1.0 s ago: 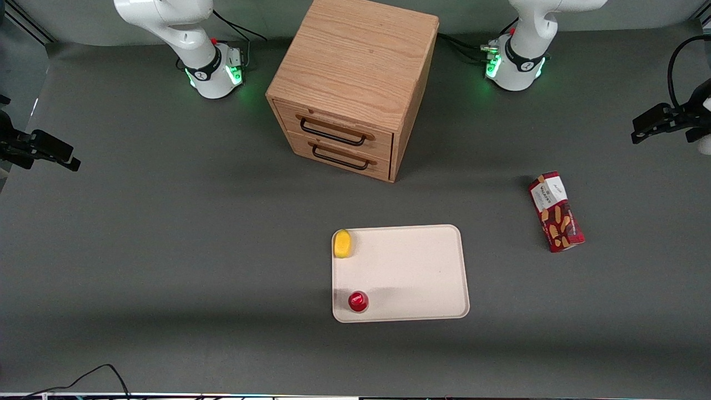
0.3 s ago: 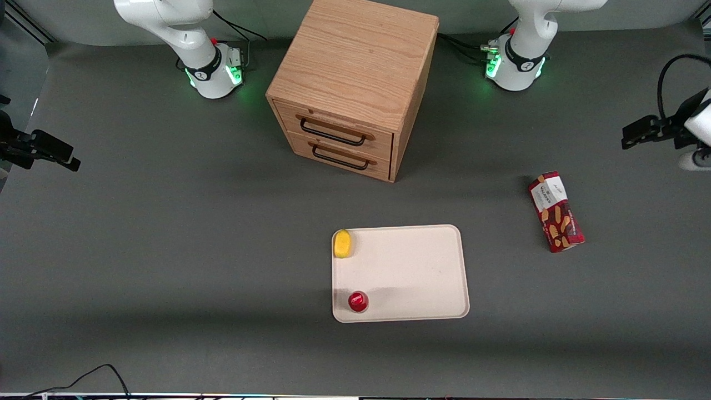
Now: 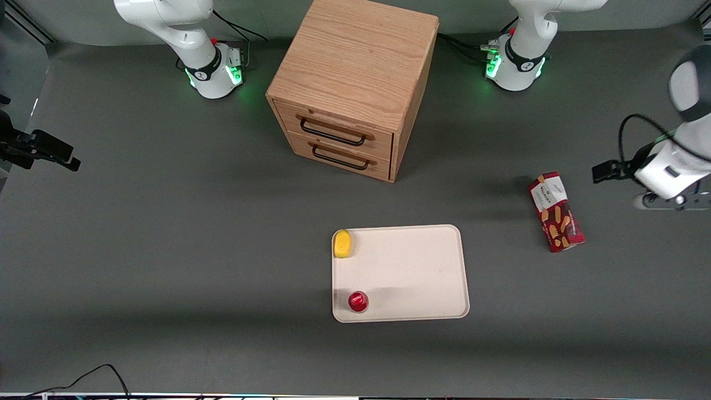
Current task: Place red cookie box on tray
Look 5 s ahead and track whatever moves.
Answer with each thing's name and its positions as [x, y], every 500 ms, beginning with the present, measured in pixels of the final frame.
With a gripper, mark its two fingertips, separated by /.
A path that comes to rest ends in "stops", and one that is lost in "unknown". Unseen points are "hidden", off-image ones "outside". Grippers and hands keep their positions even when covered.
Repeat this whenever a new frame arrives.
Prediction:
red cookie box: [557, 211] [557, 211] [557, 210] [568, 190] [597, 157] [558, 161] [484, 202] [465, 229] [447, 255] [442, 261] [442, 261]
gripper: [596, 179]/[637, 178] [555, 204]/[585, 201] [550, 217]/[568, 214] [555, 208]/[558, 207] [622, 142]/[627, 142] [558, 170]/[563, 169] [452, 234]/[455, 232] [442, 261]/[445, 260] [440, 266]/[445, 264] [436, 250]/[466, 239] [493, 199]/[534, 191]

